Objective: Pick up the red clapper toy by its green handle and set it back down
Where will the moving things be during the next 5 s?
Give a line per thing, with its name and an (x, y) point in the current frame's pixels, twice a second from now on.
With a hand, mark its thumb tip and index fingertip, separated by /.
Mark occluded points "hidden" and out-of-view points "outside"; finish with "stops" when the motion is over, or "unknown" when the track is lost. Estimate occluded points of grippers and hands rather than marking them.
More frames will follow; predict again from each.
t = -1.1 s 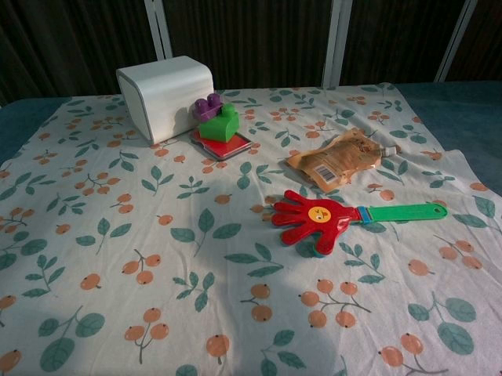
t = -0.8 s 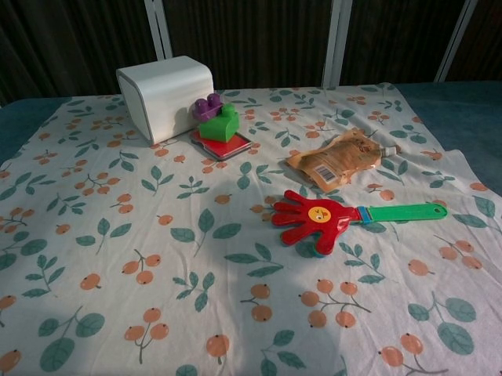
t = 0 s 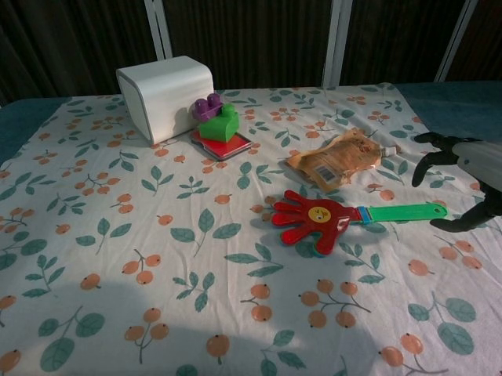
red hand-shaped clapper toy with green handle: (351, 217) (351, 217) (351, 216) (353, 216) (347, 208) (339, 198) (336, 178) (356, 111) (366, 112) (365, 144) (447, 15)
five-fingered robot hand: (431, 222)/(415, 185) (392, 219)/(384, 197) (380, 222)/(373, 202) (378, 224)/(373, 205) (374, 213)/(370, 195) (366, 203)/(365, 186) (360, 187)/(360, 170) (379, 136)/(380, 119) (390, 134)/(390, 117) (388, 157)/(387, 141) (456, 49)/(460, 34)

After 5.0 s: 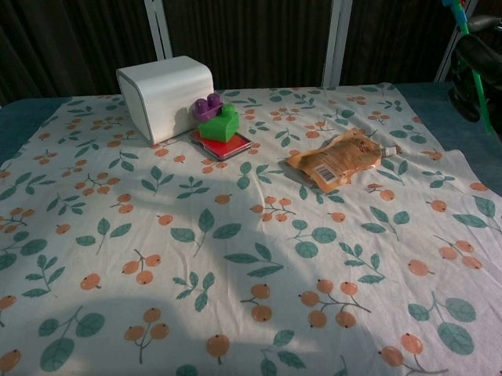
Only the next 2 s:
red hand-shaped clapper toy with green handle: (453, 6) (341, 135) (318, 171) (316, 208) (318, 206)
five-fingered robot hand: (460, 42)/(464, 27) (365, 152)/(364, 136) (344, 183)/(342, 167) (349, 211)/(333, 182) (398, 208)/(372, 137)

